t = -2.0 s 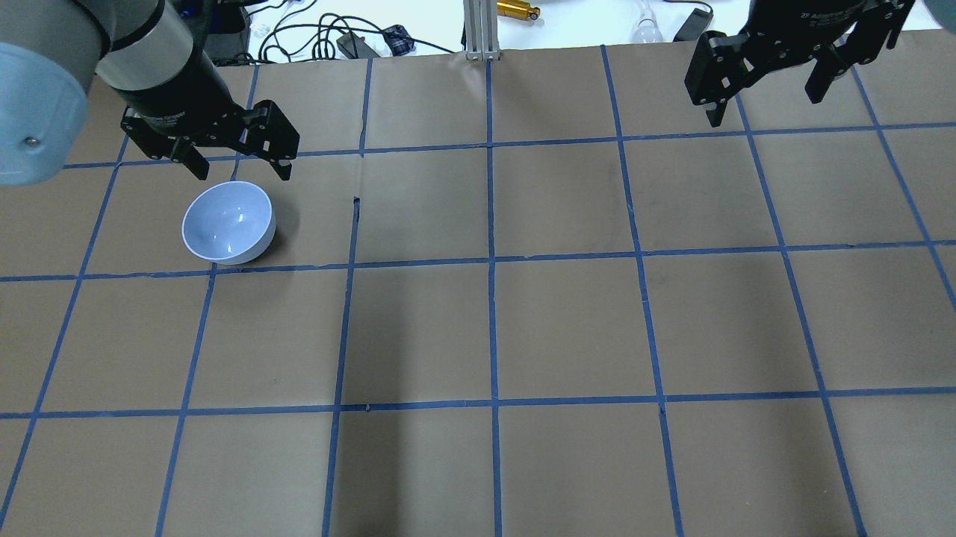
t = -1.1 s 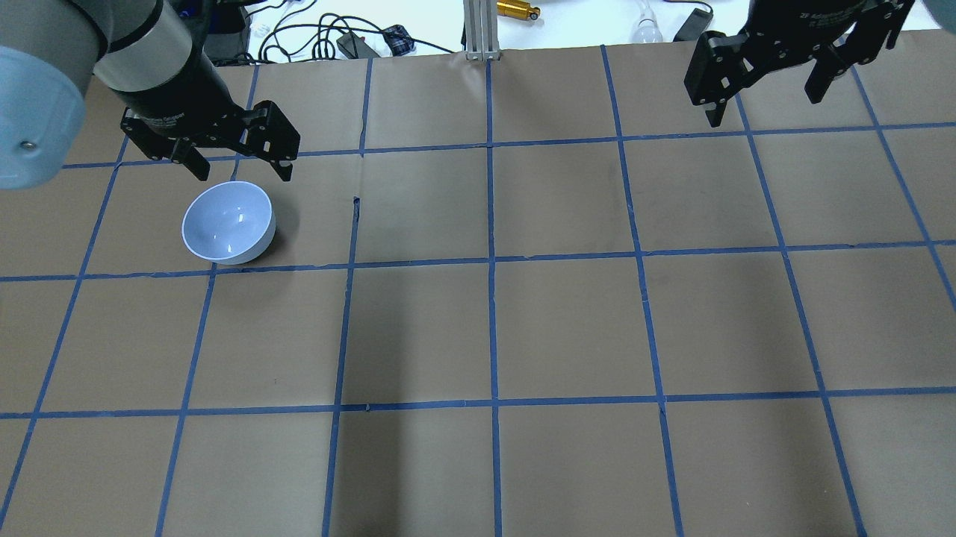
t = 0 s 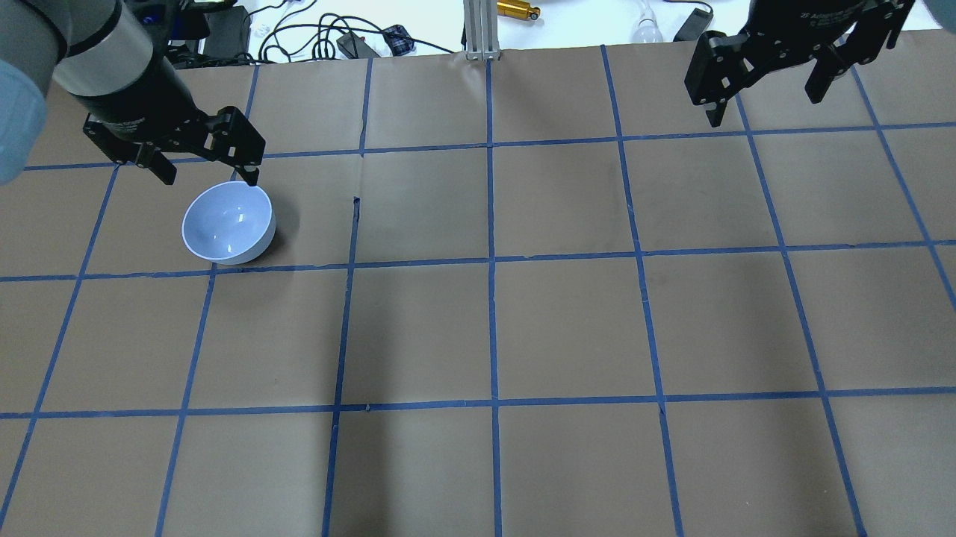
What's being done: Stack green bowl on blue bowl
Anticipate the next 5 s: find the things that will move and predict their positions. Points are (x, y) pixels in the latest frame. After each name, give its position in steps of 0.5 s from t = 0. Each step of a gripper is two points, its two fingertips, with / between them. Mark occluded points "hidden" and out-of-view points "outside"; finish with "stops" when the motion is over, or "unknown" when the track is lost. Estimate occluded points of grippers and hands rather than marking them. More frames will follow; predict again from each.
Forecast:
robot's left gripper: (133, 185)/(206, 189) (4, 212)/(70, 228) outside outside outside outside outside outside outside outside outside

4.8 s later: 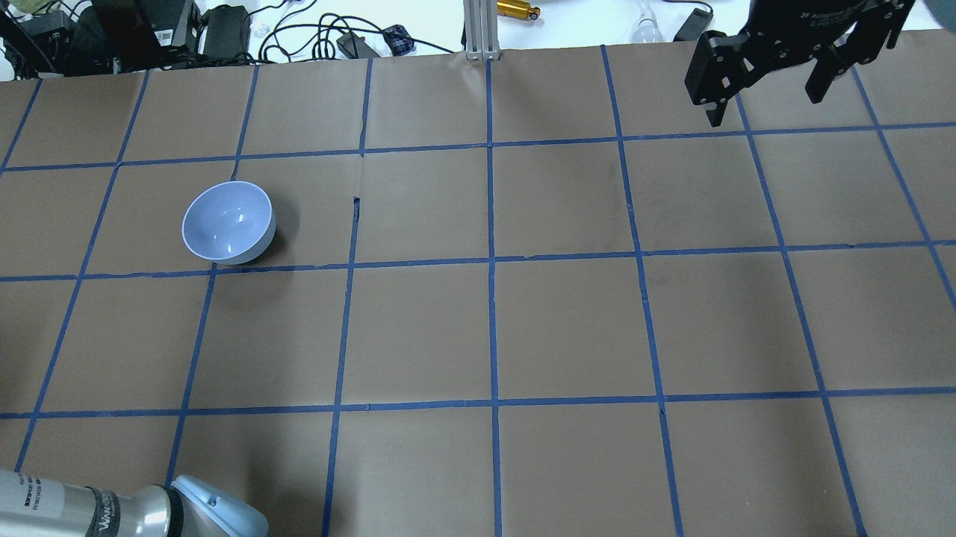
green bowl: hidden hidden hidden hidden hidden hidden hidden hidden (118, 155) (182, 173) (211, 186)
robot's left gripper: outside outside outside outside outside outside outside outside (112, 200)/(111, 202) (188, 224)/(187, 227) (195, 231)/(194, 234)

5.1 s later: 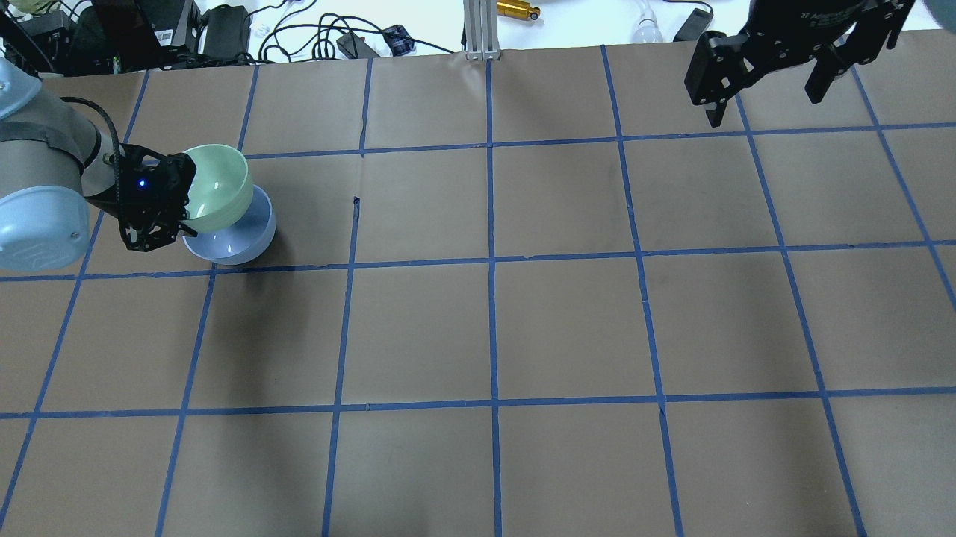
green bowl: (211, 188) (210, 195) (211, 202) (224, 218) stops
robot's left gripper: (195, 232)/(194, 235) (192, 237)/(191, 239) (197, 245)/(196, 248) (201, 251)/(200, 255) (202, 227)/(189, 269) (180, 208)/(171, 259) (178, 184)/(196, 233) (190, 173)/(239, 204) (196, 181)/(259, 193) (202, 172)/(274, 175) (216, 174)/(292, 174)

